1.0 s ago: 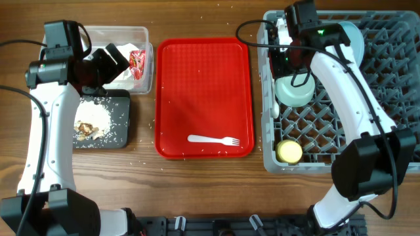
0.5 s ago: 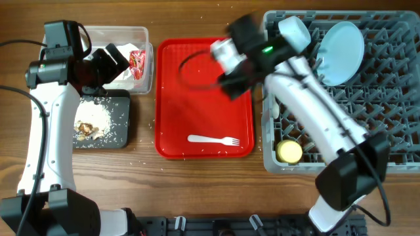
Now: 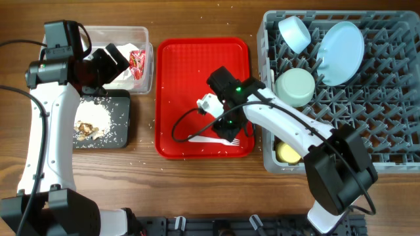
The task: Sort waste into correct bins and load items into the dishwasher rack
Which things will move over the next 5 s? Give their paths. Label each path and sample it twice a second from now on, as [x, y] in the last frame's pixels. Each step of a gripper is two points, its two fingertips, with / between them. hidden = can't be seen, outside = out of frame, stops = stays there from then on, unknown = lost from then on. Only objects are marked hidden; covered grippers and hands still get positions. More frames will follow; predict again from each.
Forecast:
white plastic fork: [213, 140] [213, 140] [214, 138] hidden hidden hidden [274, 94] stops
robot's right gripper: [221, 133]/[229, 121] [228, 141]/[233, 129] [227, 138]/[227, 138] [223, 120]/[224, 120] [292, 90]/[293, 90] [273, 104]/[291, 106] [281, 57]/[324, 55] [319, 58]/[369, 62] [313, 109]/[350, 111] [303, 120]/[336, 121] [303, 120]/[336, 121]

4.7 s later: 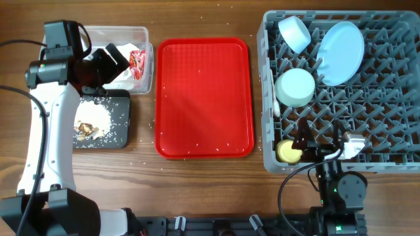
robot's left gripper: [101, 84]/[127, 62] [102, 85]/[127, 63] [118, 74]/[150, 67] [122, 116]/[153, 117] [123, 126]/[154, 129] [119, 125]/[151, 127] stops

